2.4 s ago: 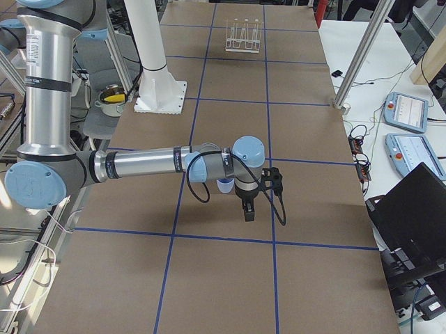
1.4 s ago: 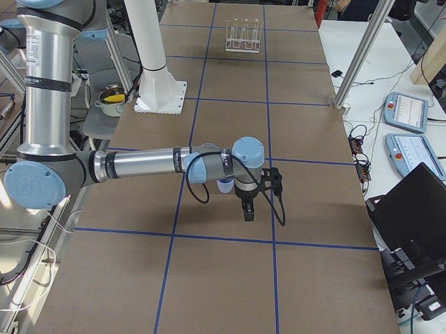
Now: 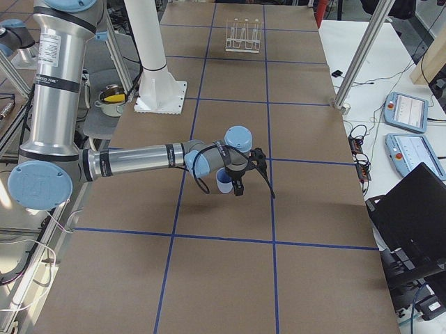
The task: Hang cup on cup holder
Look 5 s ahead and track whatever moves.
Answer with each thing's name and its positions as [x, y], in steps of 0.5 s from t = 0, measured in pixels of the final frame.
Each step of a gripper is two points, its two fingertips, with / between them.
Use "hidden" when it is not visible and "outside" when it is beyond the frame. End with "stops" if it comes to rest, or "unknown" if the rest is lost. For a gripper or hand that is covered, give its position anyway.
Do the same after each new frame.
light blue cup: [224, 182] [224, 182] [224, 182] [225, 177] [234, 160] [249, 136] [263, 113] hidden hidden hidden [236, 34]
robot's left gripper: outside/[249, 1] outside/[249, 1] outside/[249, 0] outside outside outside outside [258, 11]/[260, 6] [252, 17]/[256, 9] [245, 23]/[249, 13] [239, 24]/[243, 11]
robot's right gripper: [231, 172]/[236, 192] [227, 174]/[233, 192] [225, 177]/[231, 194] [227, 184]/[228, 187] [231, 164]/[231, 165] [246, 141]/[246, 142] [259, 117]/[258, 118] [256, 96]/[256, 97] [246, 76]/[245, 77] [238, 60]/[237, 61] [232, 47]/[232, 48]

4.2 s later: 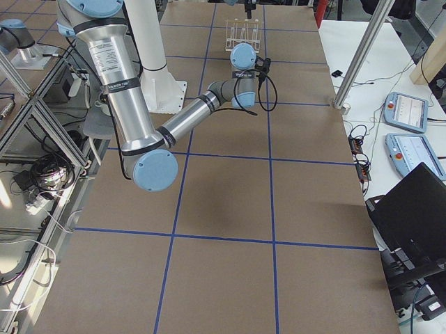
light blue cup: hidden hidden [235, 31] [230, 22] [227, 17] [223, 13] stops
robot's left gripper: [250, 19]/[254, 10] [242, 25]/[246, 13] [237, 23]/[242, 9] [231, 21]/[237, 3] [228, 14]/outside [225, 15]/outside [223, 16]/outside [221, 18]/outside [220, 18]/outside stops
robot's right gripper: [242, 69]/[242, 70] [235, 54]/[234, 55] [230, 41]/[229, 42] [225, 31]/[225, 31] [219, 25]/[218, 26] [217, 22]/[216, 23] [217, 22]/[217, 23] [218, 21]/[217, 22] [217, 21]/[216, 22] [218, 22]/[216, 24] [225, 19]/[213, 33]

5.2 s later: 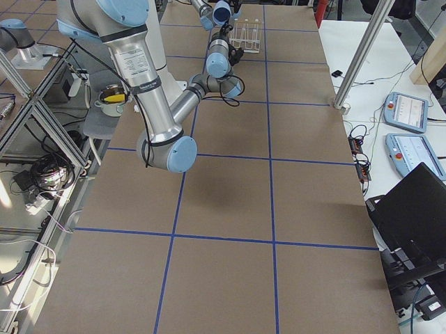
light blue cup: [222, 13] [234, 9] [246, 6] [257, 4] [260, 5] [259, 9] [258, 11] [259, 10] [260, 9] [258, 14] [256, 19]
robot's left gripper: [221, 16]/[226, 2] [226, 12]/outside [246, 3]/outside outside [260, 1]/outside [257, 6]/[257, 6] [257, 8]/[258, 8] [261, 5]/[261, 7] [260, 3]/[260, 6] [258, 8]/[258, 12] [257, 12]/[256, 16]
robot's right gripper: [228, 20]/[216, 35] [241, 33]/[231, 50] [253, 67]/[247, 87] [266, 108]/[265, 130] [268, 142]/[271, 164] [267, 155]/[271, 176] [265, 159]/[269, 180] [270, 169]/[275, 191] [272, 184]/[280, 205] [273, 191]/[285, 210] [272, 191]/[284, 210]

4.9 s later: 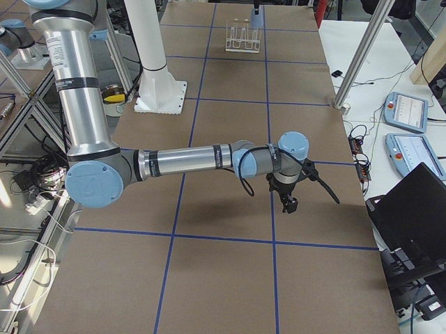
light blue cup: [256, 18] [256, 21] [255, 24] [253, 29] [253, 33] [254, 38] stops
robot's left gripper: [257, 11]/[256, 16] [256, 14]/[255, 18] [256, 18]/[254, 23] [254, 23]/[253, 28] [254, 26]/[253, 31] [254, 28]/[252, 33] [256, 23]/[254, 30] [263, 6]/[260, 13] outside/[257, 7] outside/[257, 1] outside
robot's right gripper: [272, 191]/[284, 210] [272, 190]/[284, 210] [272, 190]/[285, 209] [272, 190]/[285, 209] [272, 189]/[285, 208] [272, 188]/[285, 207] [272, 186]/[285, 205] [273, 185]/[285, 204] [266, 190]/[277, 210] [260, 197]/[270, 218] [256, 199]/[266, 221]

